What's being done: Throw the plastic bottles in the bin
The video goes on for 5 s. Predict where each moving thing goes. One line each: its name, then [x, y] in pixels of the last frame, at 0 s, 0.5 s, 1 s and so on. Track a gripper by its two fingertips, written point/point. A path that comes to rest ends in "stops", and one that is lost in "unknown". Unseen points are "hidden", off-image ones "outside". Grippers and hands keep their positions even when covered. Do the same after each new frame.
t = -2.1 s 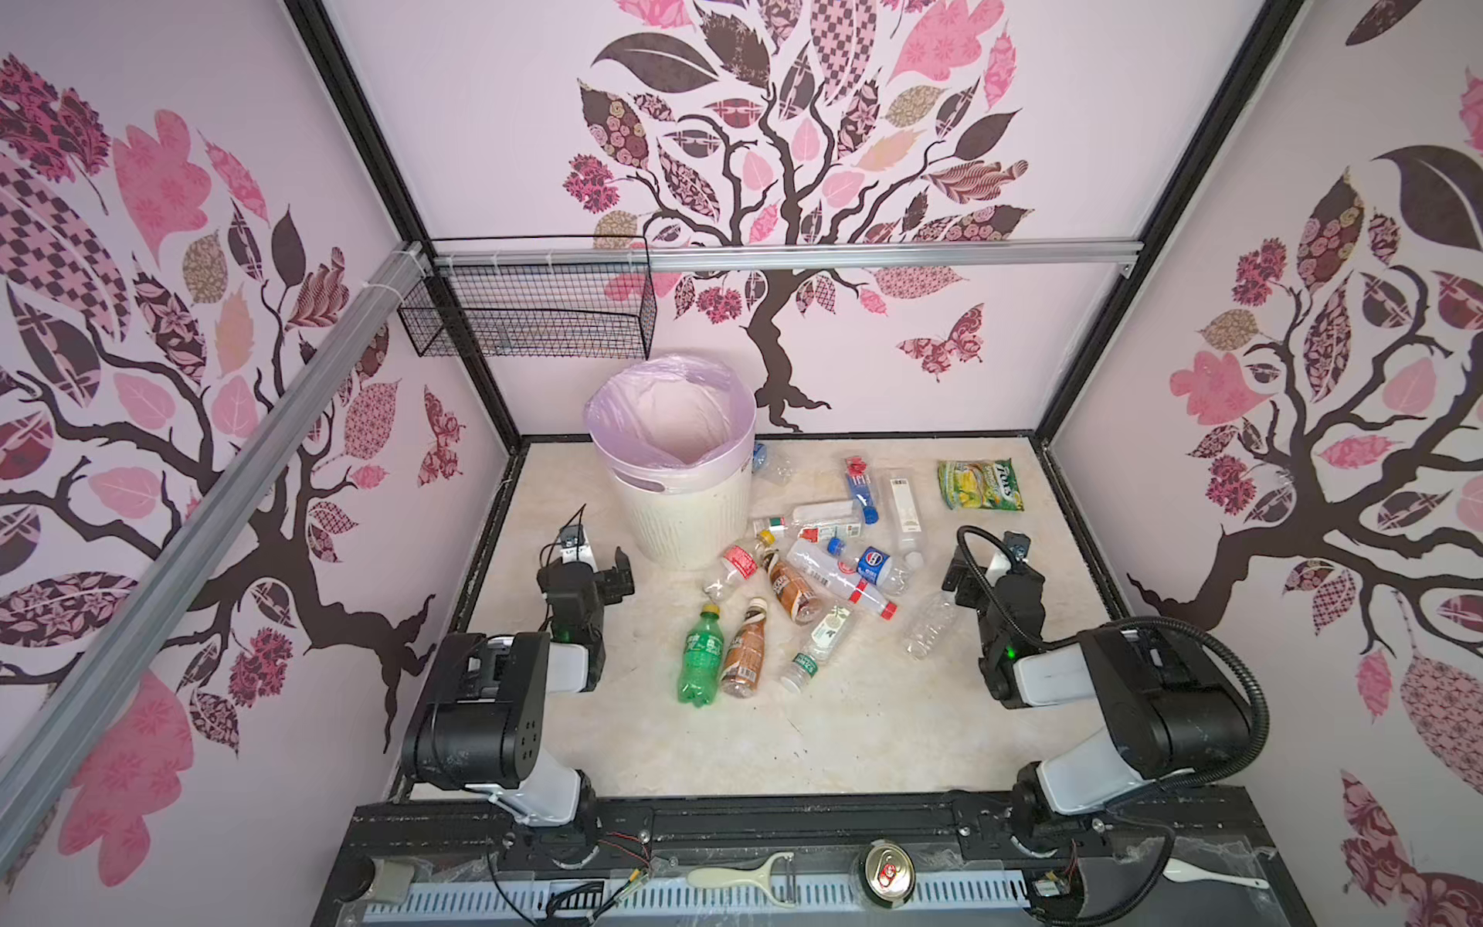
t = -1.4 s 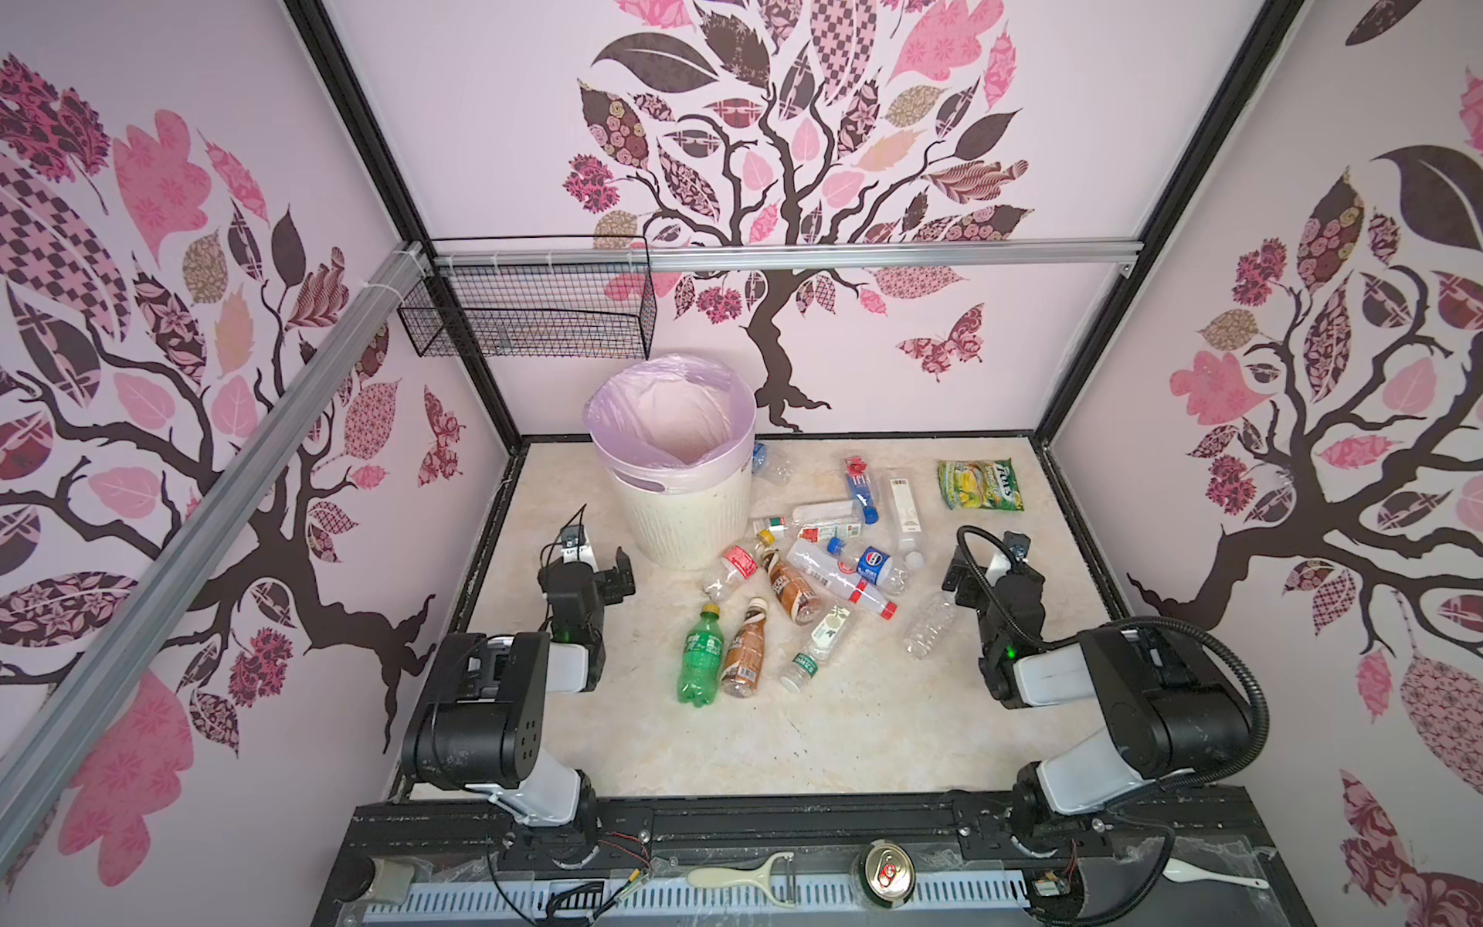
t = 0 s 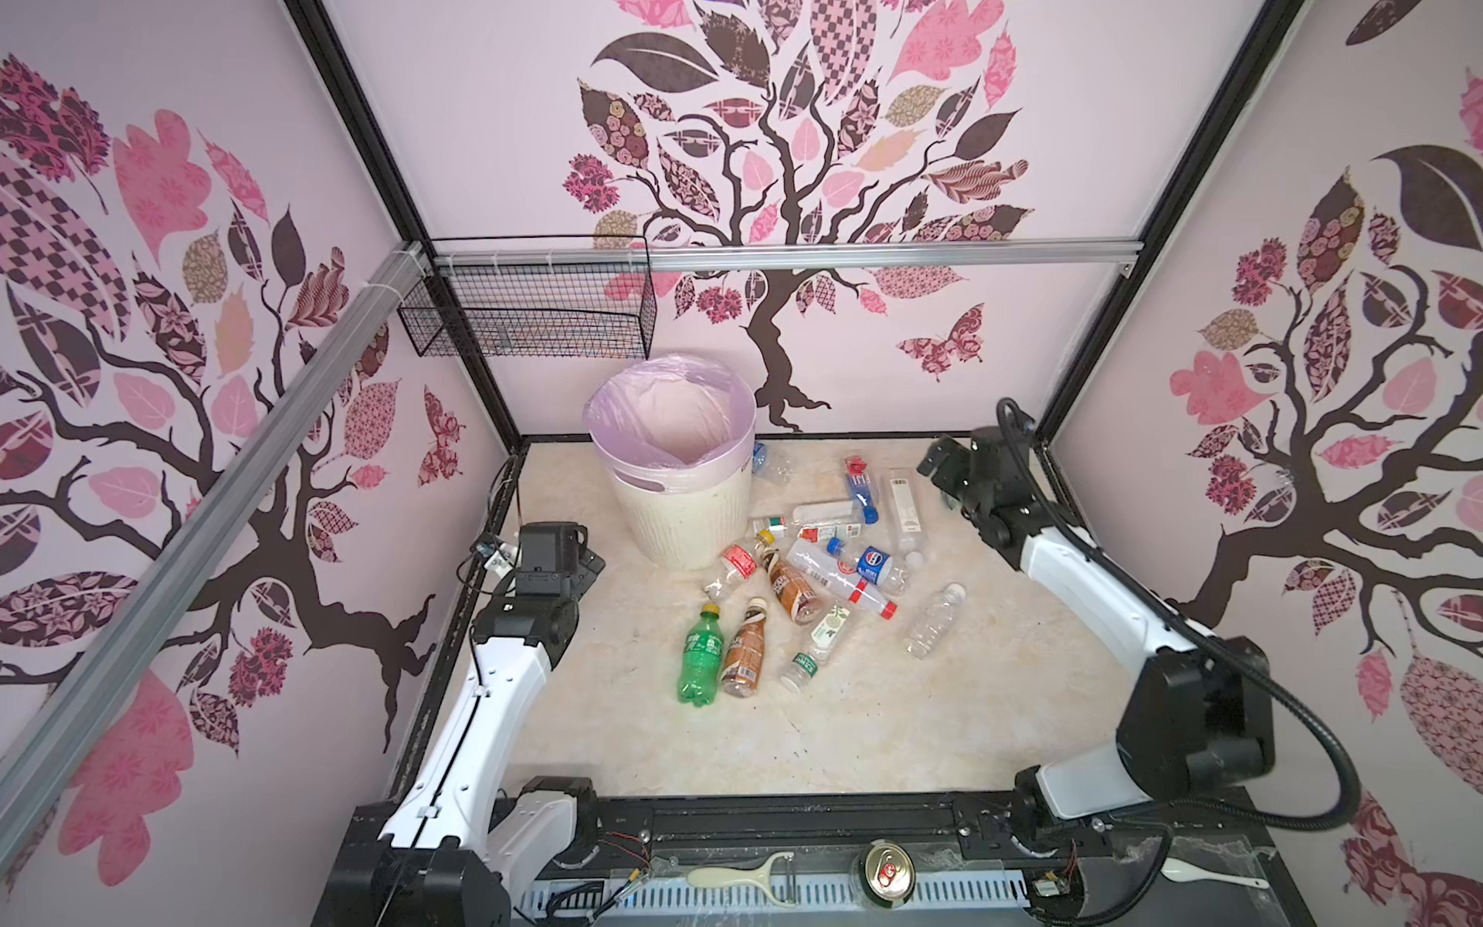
white bin with purple liner: [677, 461] [675, 462] [660, 466] [622, 472] stops
green soda bottle: [700, 658] [700, 658] [700, 658] [700, 658] [700, 658] [700, 658] [700, 658] [689, 656] [687, 630] [670, 514] [631, 355]
left gripper: [549, 547]/[602, 561] [592, 633]/[629, 555] [621, 656]/[640, 577] [621, 662]/[643, 585] [642, 667]/[677, 600] [679, 652]/[700, 600] [688, 653]/[723, 624] [675, 656]/[717, 643] [670, 633]/[710, 623] [651, 523]/[690, 508] [613, 365]/[651, 346]
right gripper: [920, 468]/[955, 443] [797, 417]/[817, 387] [741, 452]/[755, 424] [705, 487]/[715, 455] [768, 500]/[777, 467] [841, 528]/[848, 491] [859, 561]/[864, 520] [855, 568]/[860, 528] [848, 553]/[854, 515] [821, 505]/[833, 473] [789, 454]/[806, 426]

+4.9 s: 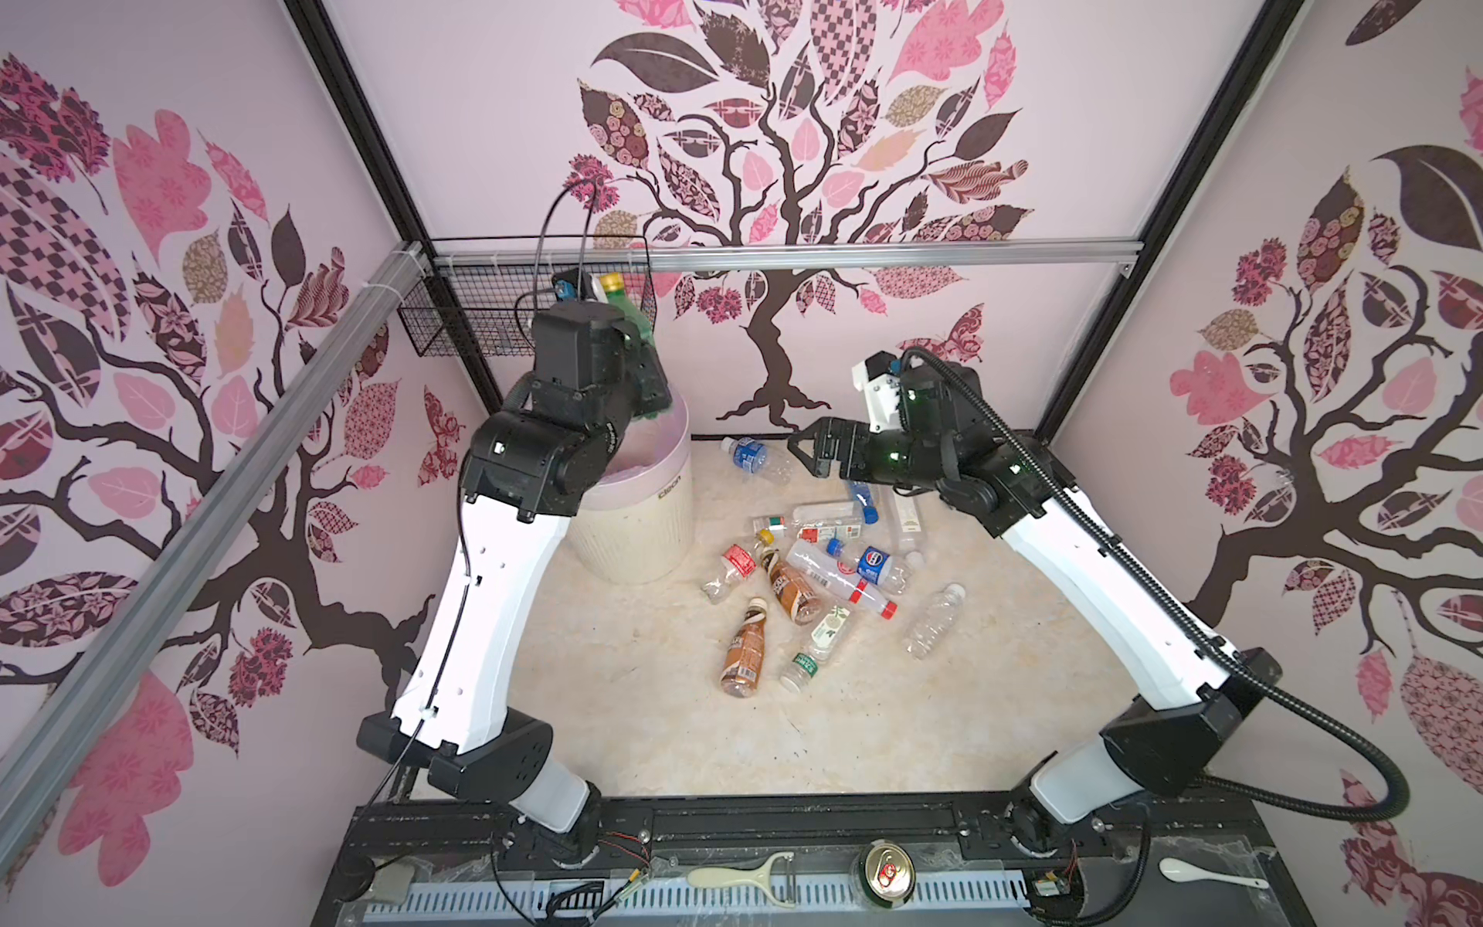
green soda bottle: [637, 350] [606, 375] hidden hidden hidden hidden hidden hidden hidden hidden hidden
brown coffee bottle: [744, 651] [744, 651] [744, 651] [744, 651] [744, 651] [744, 651] [745, 651] [744, 637] [731, 530] [764, 342] [851, 190]
left gripper: [619, 364]/[656, 343] [591, 369]/[634, 358] [597, 376]/[644, 357] [686, 447]/[707, 401] [681, 545]/[711, 501] [644, 649]/[684, 584] [652, 661]/[689, 599] [655, 658]/[690, 597] [648, 599]/[685, 538] [627, 524]/[656, 459] [595, 499]/[611, 428]
right gripper: [790, 454]/[806, 426] [785, 451]/[803, 423] [783, 462]/[802, 434] [793, 501]/[809, 470] [781, 600]/[793, 561] [739, 651]/[760, 612] [723, 651]/[769, 640] [721, 639]/[765, 634] [707, 543]/[751, 538] [730, 381]/[767, 356] [799, 264]/[821, 194]

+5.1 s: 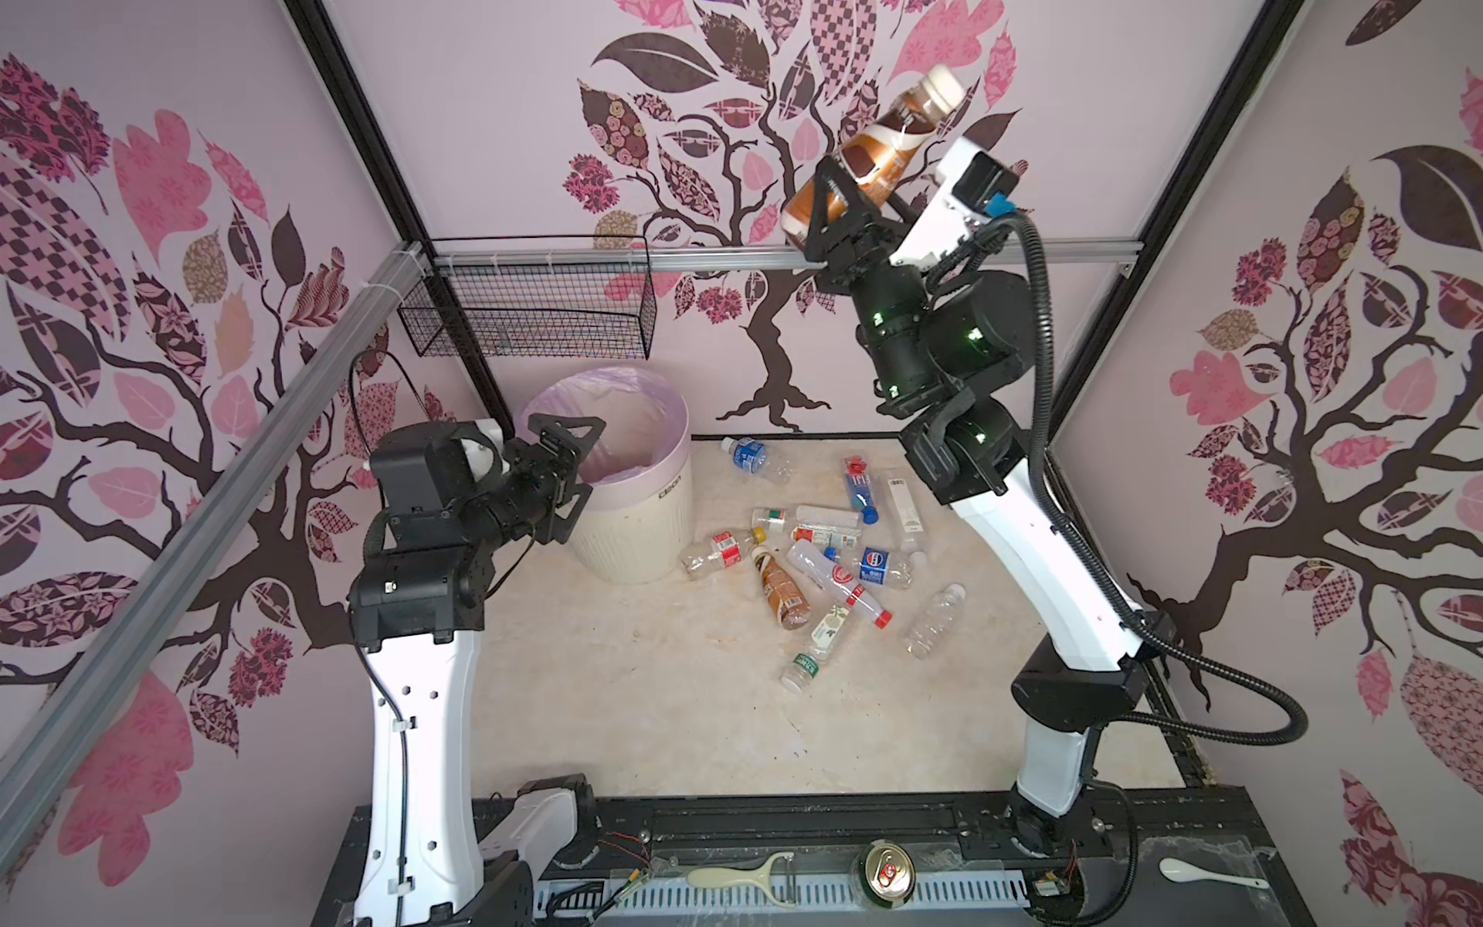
brown coffee bottle: [869, 160] [708, 289] [579, 392] hidden hidden hidden hidden hidden hidden hidden hidden
left gripper: [589, 494]/[602, 422] [592, 516]/[604, 445] [595, 534]/[605, 465] [599, 543]/[614, 476] [642, 567]/[671, 506] [748, 624]/[780, 581] [799, 639]/[832, 609] [815, 642]/[854, 625] [813, 642]/[860, 642] [809, 642]/[853, 644] [808, 633]/[851, 631]
right gripper: [813, 241]/[832, 162] [723, 334]/[721, 274] [655, 402]/[637, 357] [681, 379]/[663, 333] [740, 408]/[728, 366] [847, 533]/[857, 490] [884, 575]/[908, 539] [897, 592]/[934, 583] [906, 607]/[955, 637] [903, 613]/[952, 645] [895, 623]/[944, 657]

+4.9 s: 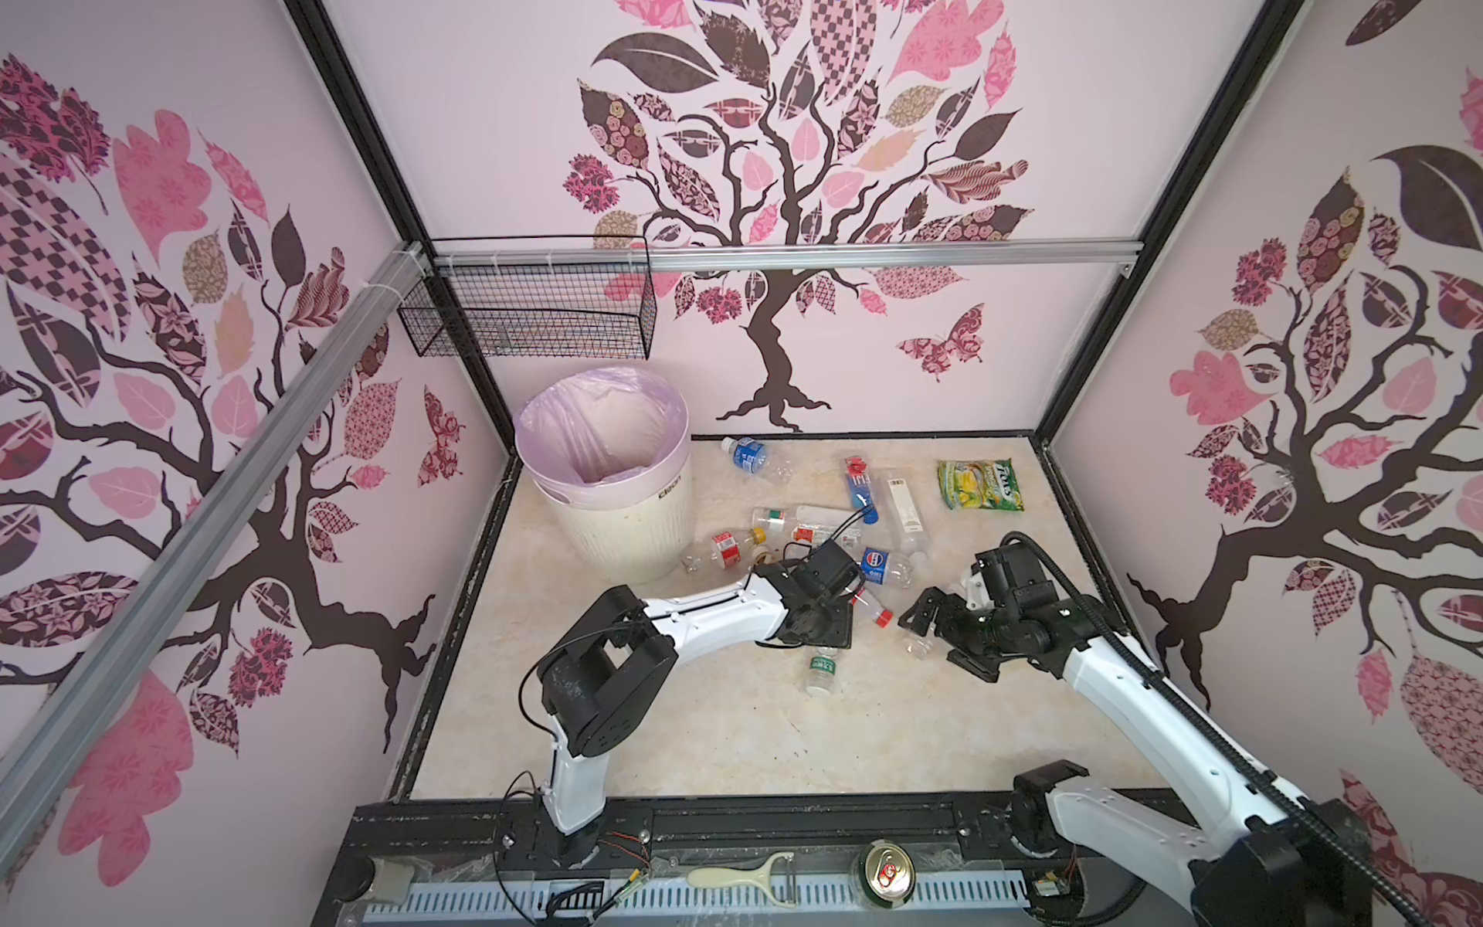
clear bottle with green label: [825, 640] [831, 617] [836, 604] [841, 584] [843, 575] [843, 557] [837, 531] [832, 531] [830, 531] [822, 531] [814, 530]
left gripper: [806, 637]/[850, 637] [815, 617]/[852, 607] [820, 608]/[855, 593] [826, 595]/[861, 575] [827, 586]/[862, 565] [802, 575]/[845, 531] [802, 545]/[837, 491] [809, 535]/[843, 482] [811, 533]/[841, 491] [804, 530]/[836, 496] [797, 528]/[827, 496]
right gripper: [899, 621]/[950, 656] [879, 629]/[922, 660] [850, 628]/[886, 654] [842, 626]/[875, 650] [839, 621]/[871, 642] [845, 613]/[873, 628] [848, 582]/[876, 591] [841, 584]/[871, 572] [839, 579]/[869, 565] [831, 579]/[859, 558] [825, 577]/[851, 554]

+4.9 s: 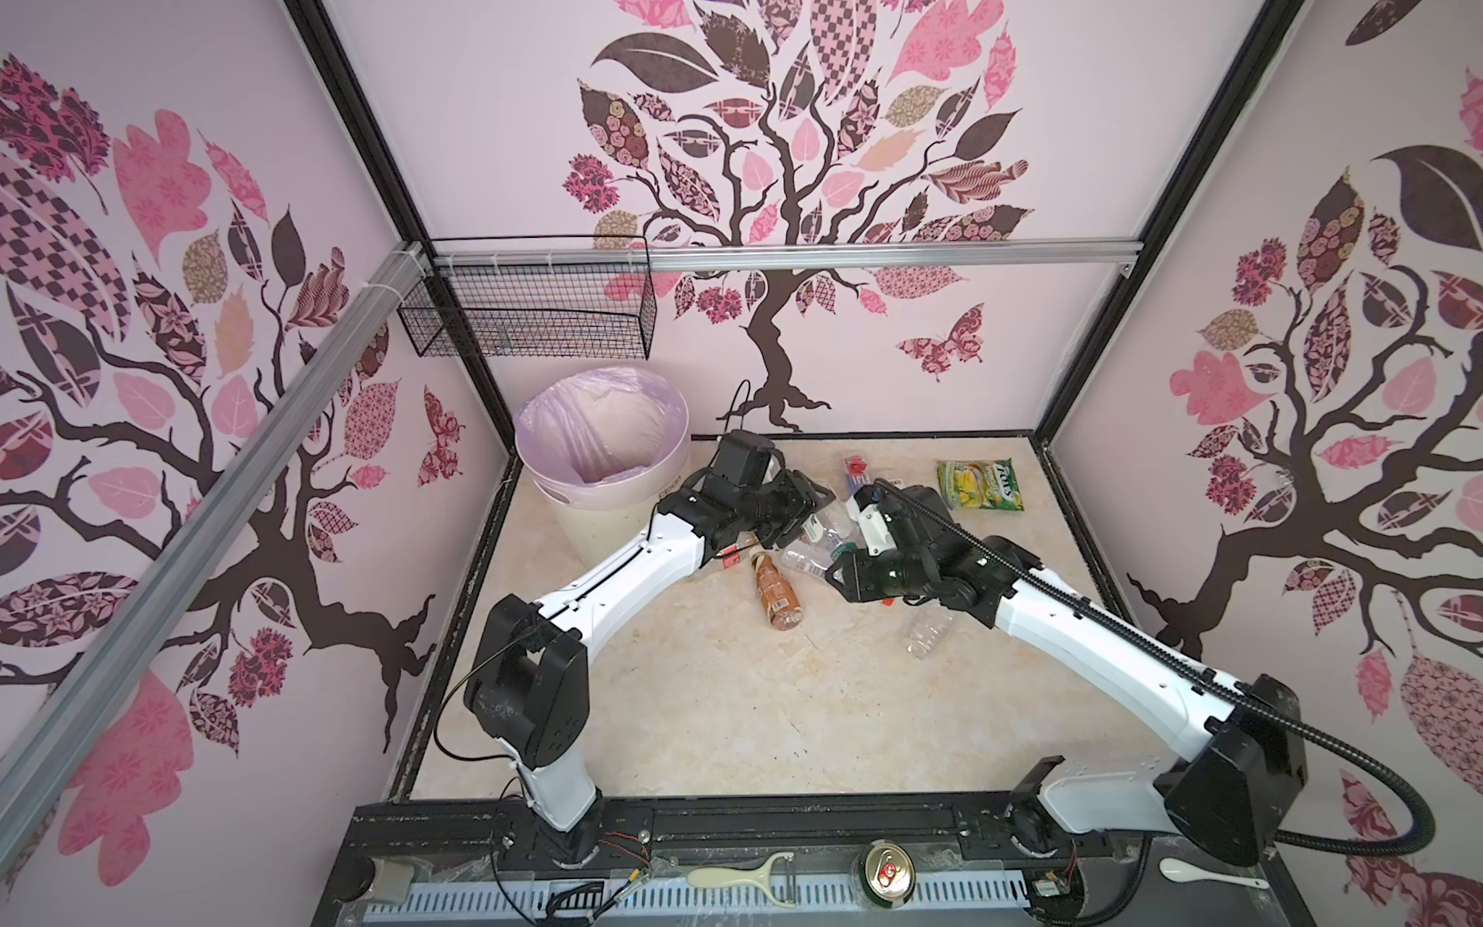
clear bottle with green label: [818, 531] [796, 526] [699, 439] [597, 347] [577, 362] hidden hidden hidden hidden hidden hidden
left gripper: [802, 528]/[832, 496] [780, 524]/[810, 494] [681, 443]/[714, 413] [577, 356]/[613, 327] [556, 366]/[596, 338] [589, 382]/[630, 350] [699, 425]/[726, 382] [729, 530]/[760, 489] [715, 619]/[749, 568] [702, 630]/[731, 576] [695, 635]/[721, 579]
right gripper: [827, 577]/[855, 556] [819, 579]/[833, 548] [804, 545]/[822, 516] [788, 508]/[811, 483] [776, 494]/[802, 470] [776, 499]/[802, 476] [808, 521]/[831, 496] [804, 574]/[824, 543] [769, 607]/[788, 573] [768, 607]/[796, 586] [769, 610]/[799, 596]

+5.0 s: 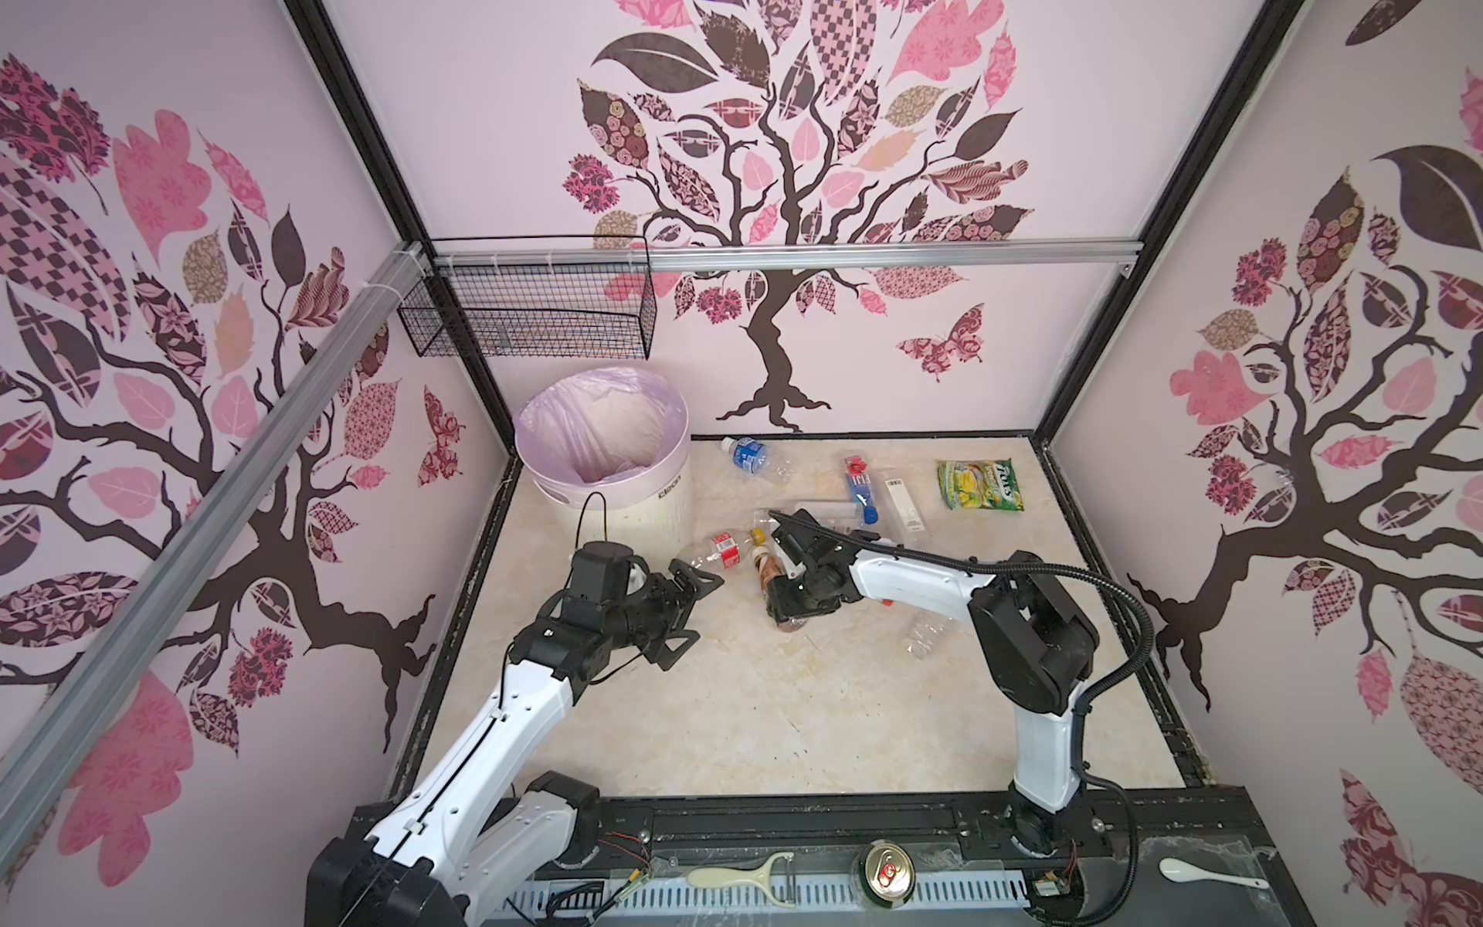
brown coffee bottle: [779, 591] [785, 572] [779, 537] [781, 522] [776, 525] [772, 528] [737, 496] [671, 475] [605, 455] [591, 470] hidden
left gripper: [695, 635]/[721, 579] [703, 590]/[736, 538] [722, 509]/[752, 470] [742, 503]/[774, 469] [744, 503]/[773, 474] [746, 503]/[772, 480] [704, 468]/[728, 443] [650, 431]/[679, 403] [596, 393]/[630, 362] [585, 369]/[624, 337] [656, 382]/[693, 348]
right gripper: [769, 610]/[799, 596] [776, 598]/[808, 584] [772, 564]/[804, 550] [771, 550]/[804, 535] [768, 554]/[799, 535] [765, 559]/[795, 535] [762, 552]/[786, 524] stops

